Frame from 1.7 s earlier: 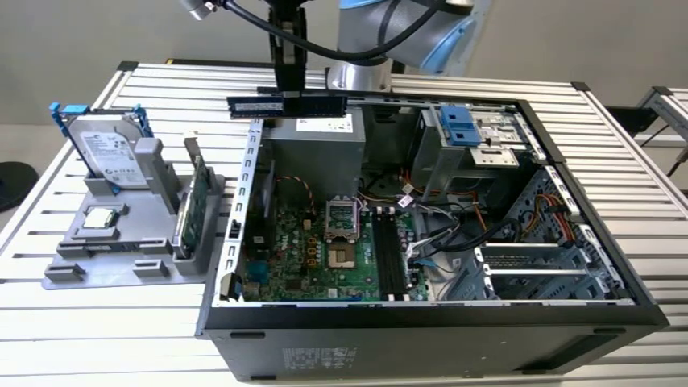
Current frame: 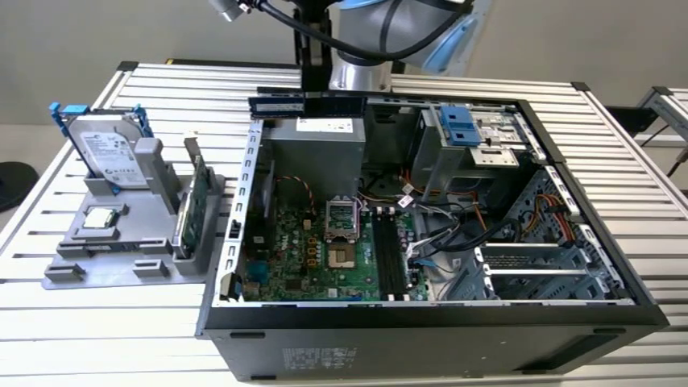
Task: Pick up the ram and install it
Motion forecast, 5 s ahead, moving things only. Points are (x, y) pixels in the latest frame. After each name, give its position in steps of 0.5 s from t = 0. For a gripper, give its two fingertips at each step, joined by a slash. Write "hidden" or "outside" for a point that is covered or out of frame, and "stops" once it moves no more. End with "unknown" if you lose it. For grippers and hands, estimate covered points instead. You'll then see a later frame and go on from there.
RAM stick: (307, 108) (314, 108) (320, 108) (326, 108) (332, 108) (338, 108) (344, 108) (350, 108) (356, 109) (363, 109) (371, 109)
gripper: (312, 111)/(312, 111) (319, 111)/(319, 111) (325, 111)/(325, 111) (331, 111)/(331, 111) (337, 111)/(337, 111) (343, 111)/(343, 111) (350, 111)/(350, 111) (354, 111)/(354, 111) (359, 112)/(359, 112) (364, 112)/(364, 112) (369, 112)/(369, 112)

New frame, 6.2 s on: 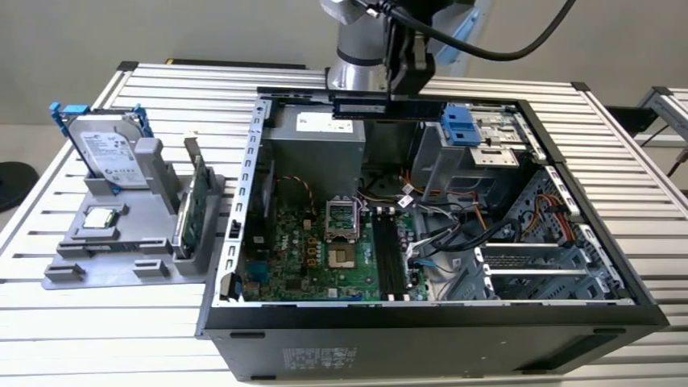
RAM stick: (389, 110) (398, 110) (406, 110) (412, 110) (416, 111) (417, 111) (417, 111) (417, 111) (416, 114) (416, 118) (415, 121)
gripper: (391, 112)/(391, 112) (400, 113)/(400, 113) (408, 113)/(408, 113) (415, 113)/(415, 113) (418, 113)/(418, 113) (420, 114)/(420, 114) (420, 114)/(420, 114) (420, 114)/(420, 114) (419, 116)/(419, 116) (418, 120)/(418, 120) (417, 123)/(417, 123)

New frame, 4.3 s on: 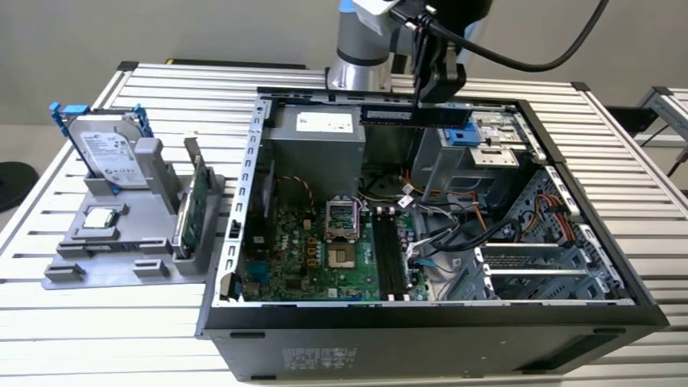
RAM stick: (416, 116) (415, 120) (415, 123) (414, 127) (413, 129) (413, 131) (413, 133) (413, 135) (414, 137) (414, 139) (414, 143)
gripper: (419, 119)/(419, 119) (418, 122)/(418, 122) (417, 125)/(417, 125) (416, 129)/(416, 129) (415, 132)/(415, 132) (415, 134)/(415, 134) (415, 137)/(415, 137) (414, 139)/(414, 139) (414, 141)/(414, 141) (416, 143)/(416, 143) (415, 147)/(415, 147)

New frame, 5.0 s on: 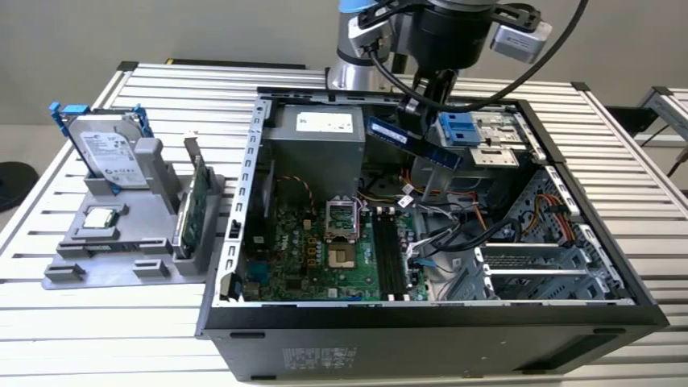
RAM stick: (414, 143) (414, 146) (414, 148) (414, 151) (414, 153) (414, 155) (414, 156) stops
gripper: (415, 147)/(415, 147) (415, 149)/(415, 149) (414, 151)/(414, 151) (414, 153)/(414, 153) (414, 155)/(414, 155) (415, 157)/(415, 157) (415, 159)/(415, 159) stops

